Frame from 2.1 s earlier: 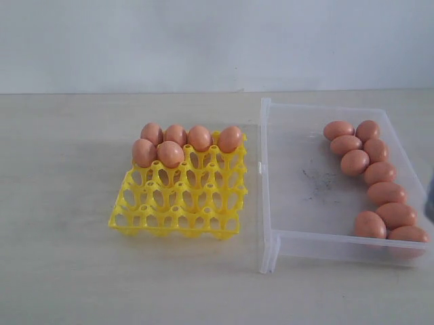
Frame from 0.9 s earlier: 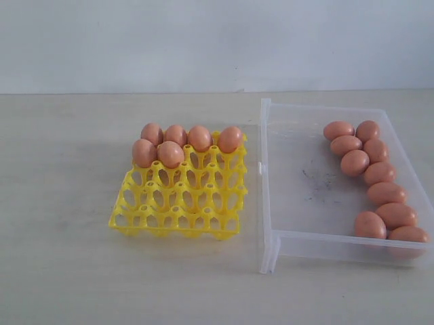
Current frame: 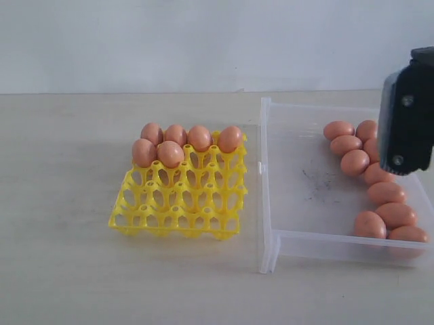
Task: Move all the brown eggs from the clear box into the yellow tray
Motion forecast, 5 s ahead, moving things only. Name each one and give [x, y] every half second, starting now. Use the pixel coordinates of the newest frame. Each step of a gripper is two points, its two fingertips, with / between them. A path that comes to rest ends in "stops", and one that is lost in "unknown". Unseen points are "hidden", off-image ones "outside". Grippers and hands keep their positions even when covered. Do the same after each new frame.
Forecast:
robot's right gripper: [420, 51]/[420, 51] [363, 169]/[363, 169] [349, 126]/[351, 124] [334, 120]/[339, 115] [310, 76]/[318, 74] [314, 68]/[322, 67] [314, 75]/[323, 75] [314, 100]/[342, 104] [317, 101]/[345, 105] [324, 123]/[352, 122] [321, 134]/[350, 140]

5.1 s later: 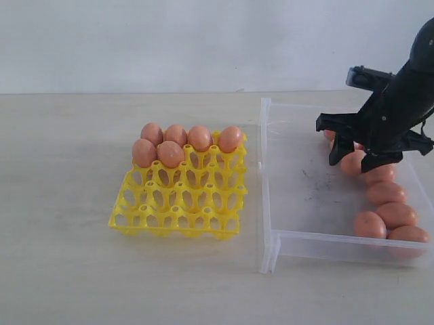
brown egg: [355, 162] [356, 162] [361, 165] [363, 165] [340, 117] [223, 104] [214, 119] [204, 134] [200, 143] [199, 148] [198, 153]
brown egg: [346, 146] [349, 147] [355, 148] [352, 144] hidden hidden hidden hidden hidden hidden hidden
brown egg: [338, 131] [342, 132] [349, 133] [349, 128] hidden [348, 123] stops
clear plastic box: [346, 184] [350, 185] [356, 186] [359, 182] [356, 173] stops
robot's right gripper: [329, 158]/[359, 164] [344, 154]/[372, 164] [346, 161]/[375, 171] [346, 162]/[371, 166] [320, 117]/[342, 116] [203, 108]/[220, 100] [176, 141]/[194, 133] [187, 148]/[205, 139] [189, 144]/[207, 136] [183, 157]/[200, 147] [182, 158]/[203, 146]

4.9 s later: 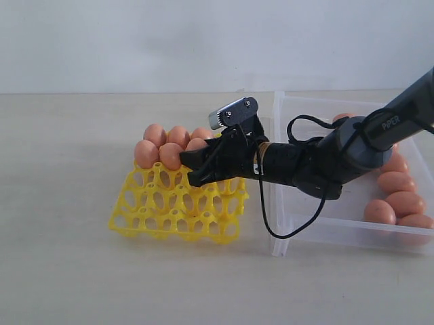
brown egg: hidden [363, 154] [363, 154] [363, 154] [363, 154] [363, 154] [363, 154] [360, 153] [354, 150] stops
robot's right gripper: [183, 157]/[201, 147] [179, 146]/[202, 133] [238, 129]/[264, 112] [348, 148]/[359, 135] [342, 152]/[373, 133] [335, 164]/[364, 147] [348, 153]/[381, 139] [339, 144]/[374, 146] [339, 136]/[364, 139] [340, 134]/[365, 139] [339, 149]/[370, 156]

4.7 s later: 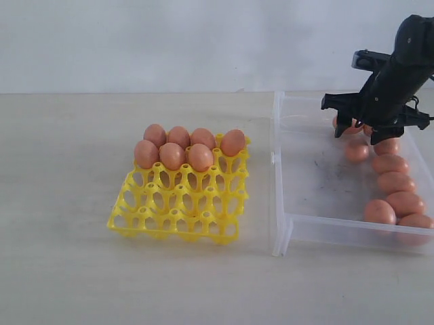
brown egg: [357, 150] [357, 151] [321, 110] [261, 127] [211, 133] [222, 146] [226, 151] [227, 153] [228, 155] stops
brown egg: [348, 123] hidden hidden [348, 131] [347, 138] [346, 147] [349, 152] stops
robot's right gripper: [337, 134]/[369, 140] [343, 150]/[366, 155] [304, 111]/[325, 112] [247, 135]/[263, 127] [193, 137]/[210, 125] [210, 154]/[227, 144] [212, 159]/[229, 147] [209, 159]/[236, 142] [206, 117]/[237, 100] [203, 113]/[235, 104] [180, 64]/[211, 54]

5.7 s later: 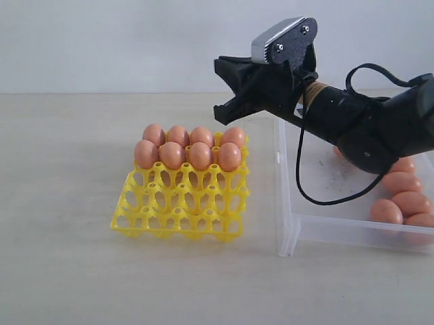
brown egg: [351, 152] [351, 152] [352, 154] [351, 153] [351, 151] [350, 150] [350, 148] [350, 149] [350, 150] [333, 118] [247, 91]
robot's right gripper: [219, 64]/[219, 64] [277, 45]/[277, 45] [343, 153]/[362, 143] [330, 121]/[355, 74] [352, 182]/[356, 136] [341, 177]/[347, 133] [353, 175]/[366, 134] [339, 172]/[351, 131] [337, 169]/[348, 144] [322, 132]/[344, 130] [244, 82]/[262, 83]

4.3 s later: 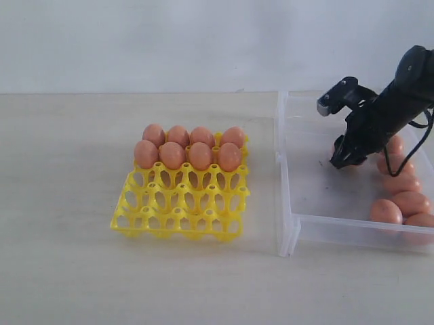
brown egg: [200, 156] [200, 156] hidden hidden [202, 155] [210, 150] [218, 148] hidden hidden [219, 147] hidden
brown egg: [229, 157] [229, 157] hidden [229, 157] [230, 156] [237, 152] [246, 150] hidden hidden hidden hidden
brown egg: [349, 152] [309, 67] [154, 126] [123, 139] [131, 163] [146, 160] [155, 157] [158, 157] stops
yellow egg tray: [183, 188] [183, 188] [183, 188] [183, 188] [184, 187] [192, 182] [200, 178] stops
robot's right gripper: [335, 163]/[349, 150] [296, 68]/[317, 72] [142, 130]/[160, 118] [106, 145]/[131, 134] [113, 170]/[135, 156] [130, 166]/[153, 157] [134, 159]/[168, 151] [137, 146]/[171, 139] [151, 127]/[156, 127] [160, 152]/[160, 152] [164, 166]/[164, 166]

